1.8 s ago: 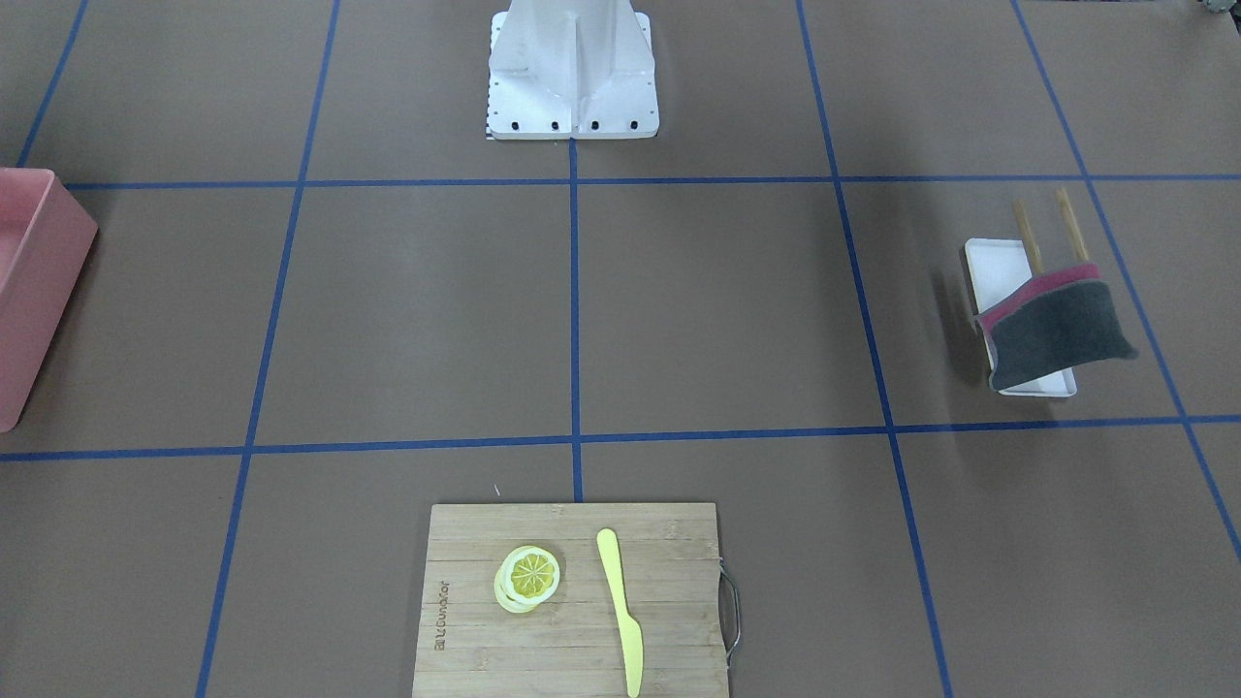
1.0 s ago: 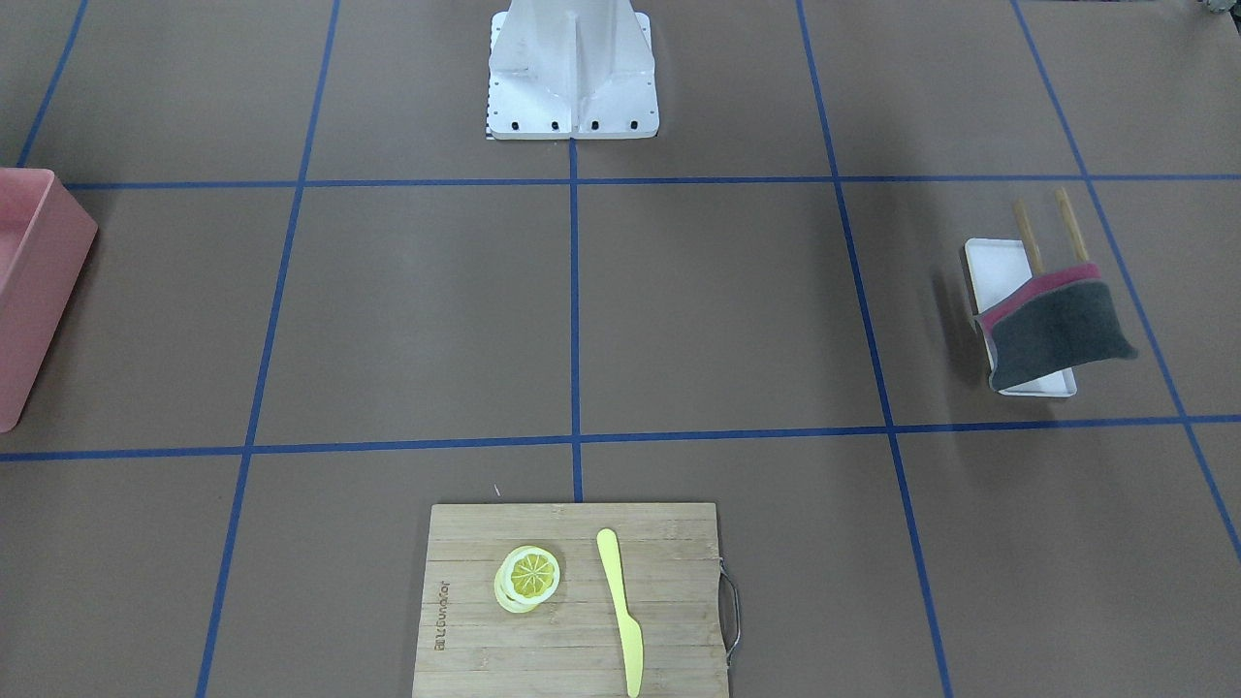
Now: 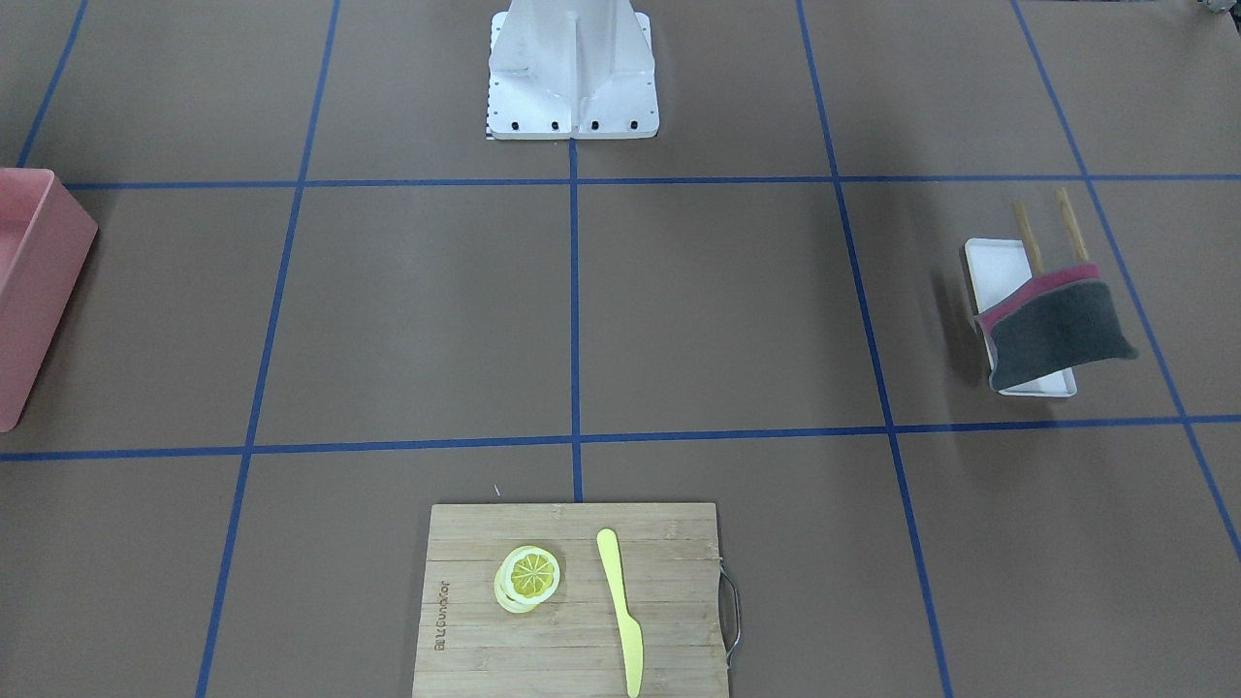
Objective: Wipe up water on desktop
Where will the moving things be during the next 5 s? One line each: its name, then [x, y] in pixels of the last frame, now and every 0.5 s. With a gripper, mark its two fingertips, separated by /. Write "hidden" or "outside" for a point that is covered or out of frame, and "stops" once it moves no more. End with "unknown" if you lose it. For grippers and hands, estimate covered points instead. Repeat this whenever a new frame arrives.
robot's left gripper: outside outside outside outside outside outside/[1211, 306] [1149, 320]/[1104, 323] [1141, 319]/[1097, 324] [1133, 317]/[1094, 322] [1122, 318]/[1089, 323] [1105, 323]/[1096, 324]

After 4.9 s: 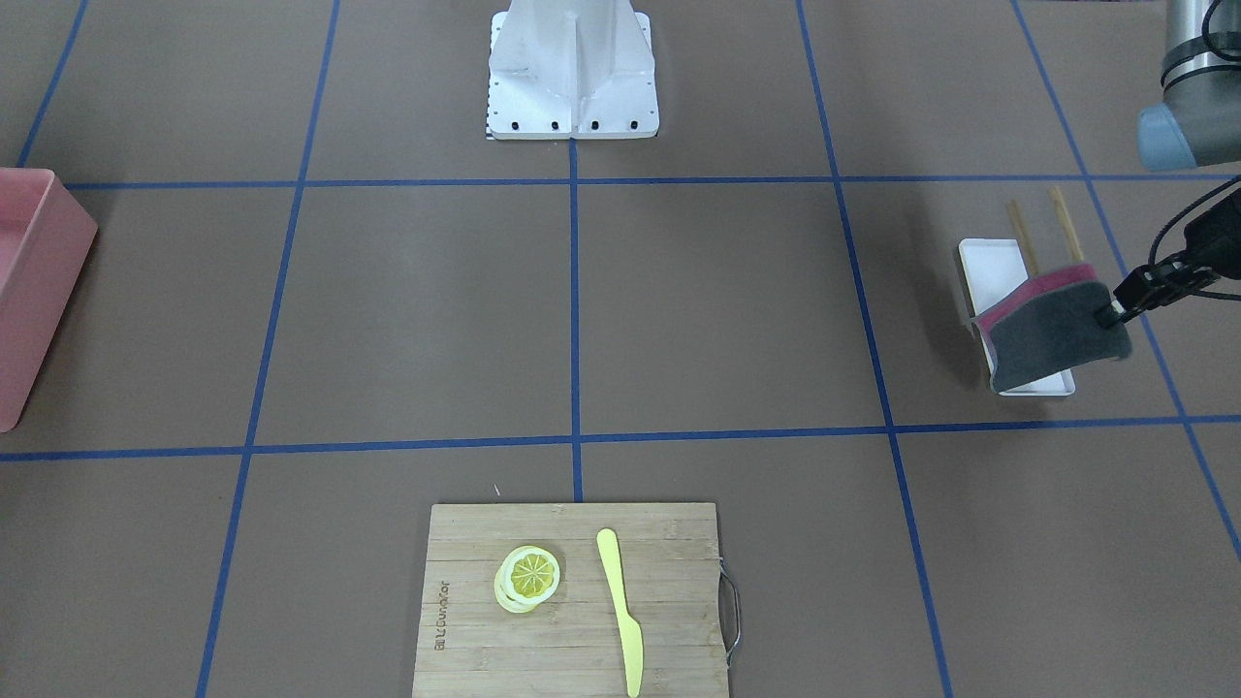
grey and pink cloth: [1051, 328] [1061, 318] [1074, 308] [1120, 305] [1031, 319] [889, 339] [747, 359] [670, 357] [620, 347] [570, 337] [556, 301]
robot's left gripper: [1107, 322]/[1095, 324] [1099, 320]/[1098, 320] [1124, 302]/[1123, 302] [1167, 295]/[1166, 295] [1089, 327]/[1088, 328] [886, 350]/[885, 352] [773, 356]/[772, 358] [664, 367]/[663, 369] [583, 348]/[582, 350] [566, 330]/[565, 332] [578, 299]/[577, 301]
robot's right gripper: outside outside outside outside outside [81, 256]/outside [305, 273]/[216, 330] [489, 233]/[420, 288] [548, 209]/[485, 261] [549, 215]/[487, 265] [545, 222]/[482, 271]

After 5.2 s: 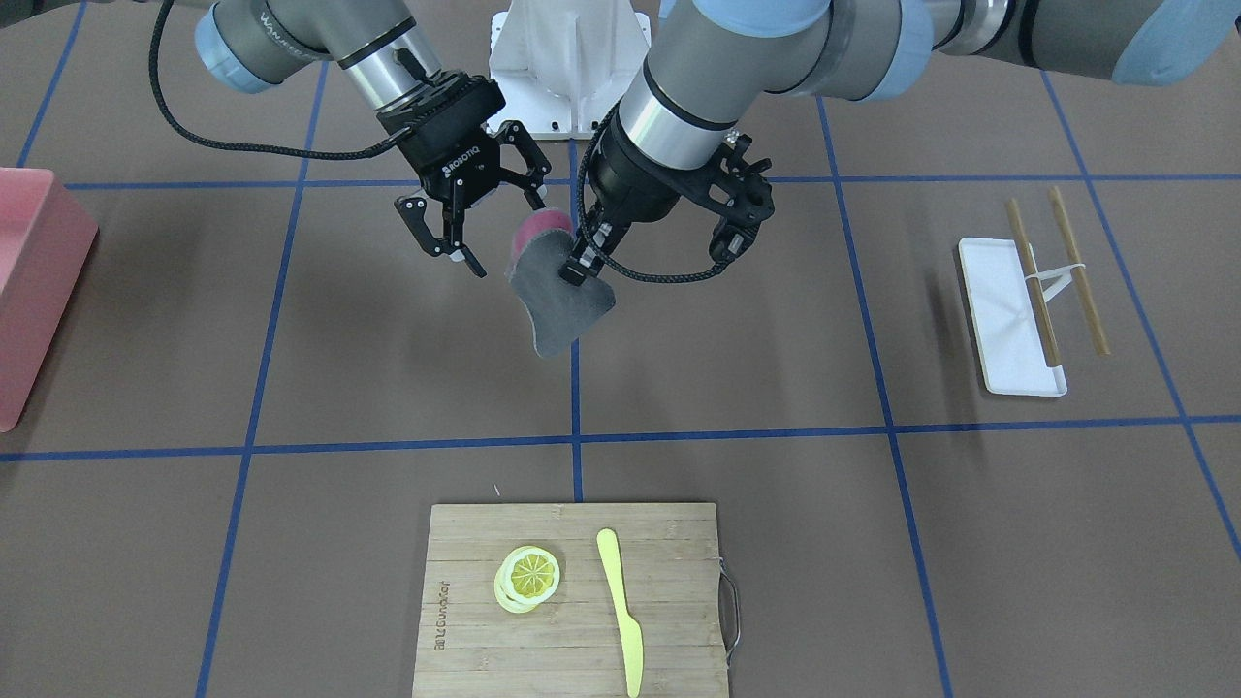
grey and pink cloth: [556, 283] [554, 281] [552, 279] [550, 277] [548, 276] [538, 283] [444, 314] [375, 343] [306, 372] [272, 380] [346, 325]
robot's left gripper: [573, 280]/[572, 282] [560, 266]/[559, 267] [566, 271]/[564, 273] [559, 267]/[558, 269] [559, 265]/[556, 270] [585, 259]/[555, 291] [656, 261]/[614, 309] [775, 240]/[728, 284] [844, 242]/[794, 286] [863, 254]/[811, 298] [871, 264]/[818, 309]
robot's right gripper: [544, 225]/[481, 273] [542, 229]/[485, 273] [528, 250]/[510, 264] [525, 253]/[517, 259] [522, 253]/[520, 254] [506, 261]/[505, 263] [404, 287]/[402, 288] [287, 325]/[285, 326] [222, 363]/[220, 364] [258, 341]/[256, 342] [325, 297]/[323, 298]

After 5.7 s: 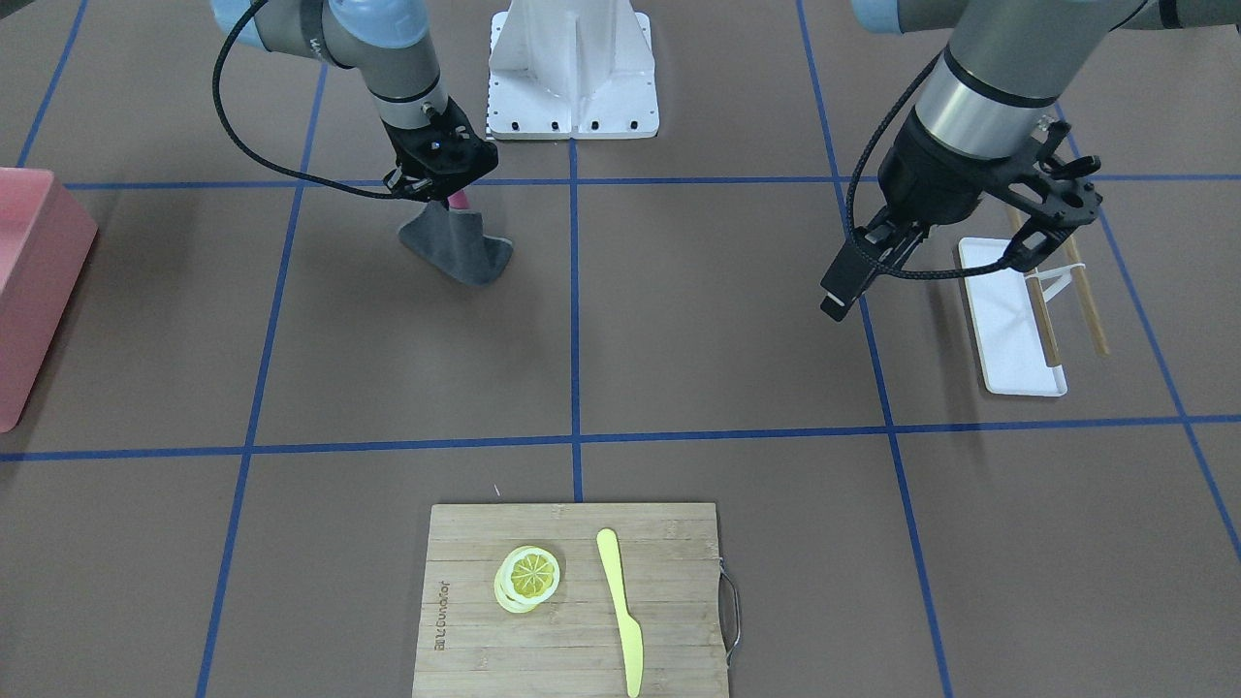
grey and pink cloth: [456, 242] [452, 258] [449, 274] [394, 307] [327, 344] [298, 359] [342, 332] [353, 323] [363, 315] [359, 318] [314, 360]
robot's right gripper: [443, 204]/[442, 205] [461, 199]/[459, 200] [407, 257]/[405, 258] [333, 319]/[332, 319] [254, 352]/[252, 353] [231, 351]/[229, 351] [325, 279]/[323, 280] [366, 204]/[365, 205] [343, 236]/[341, 236] [311, 300]/[309, 300] [258, 341]/[257, 342]

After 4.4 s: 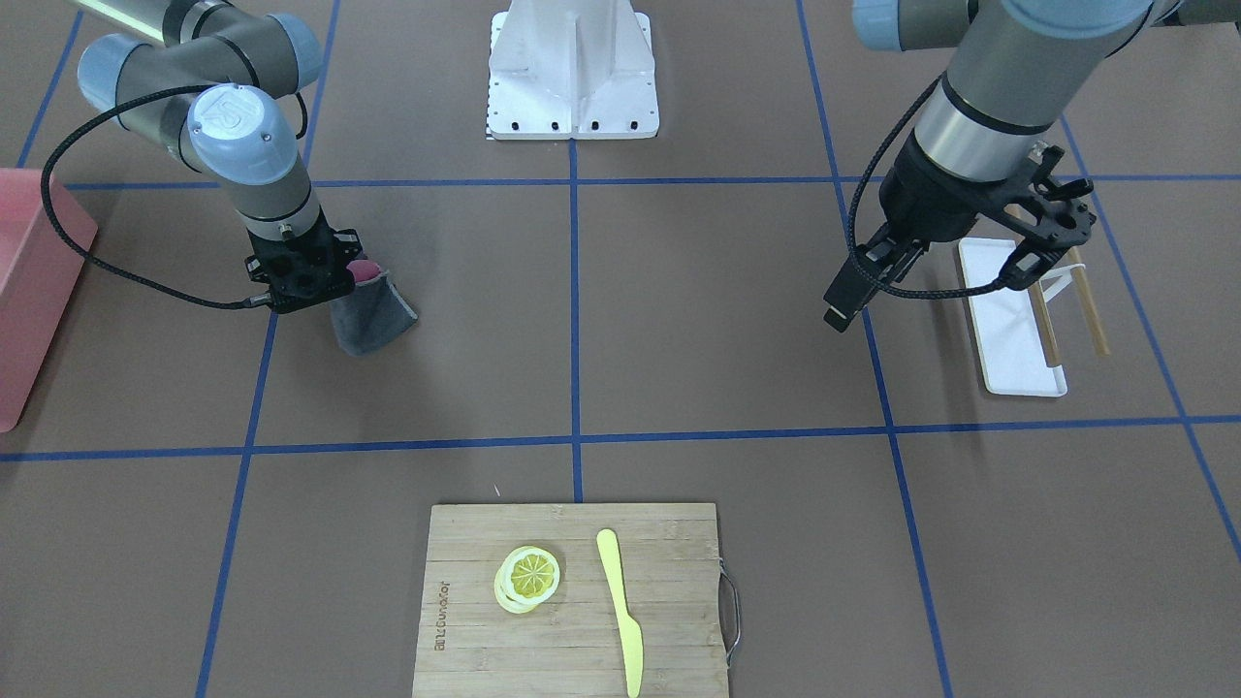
grey and pink cloth: [370, 308] [325, 350] [263, 376] [170, 375] [118, 374] hidden hidden hidden hidden hidden hidden
robot's left gripper: [886, 279]/[833, 323] [886, 283]/[833, 327] [887, 284]/[833, 327] [887, 283]/[834, 327] [885, 282]/[832, 326] [900, 283]/[847, 327] [1040, 291]/[985, 332] outside/[1215, 301] outside outside outside
robot's right gripper: [318, 286]/[316, 286] [272, 333]/[270, 333] [212, 363]/[210, 364] [116, 353]/[114, 354] outside outside outside outside outside outside outside

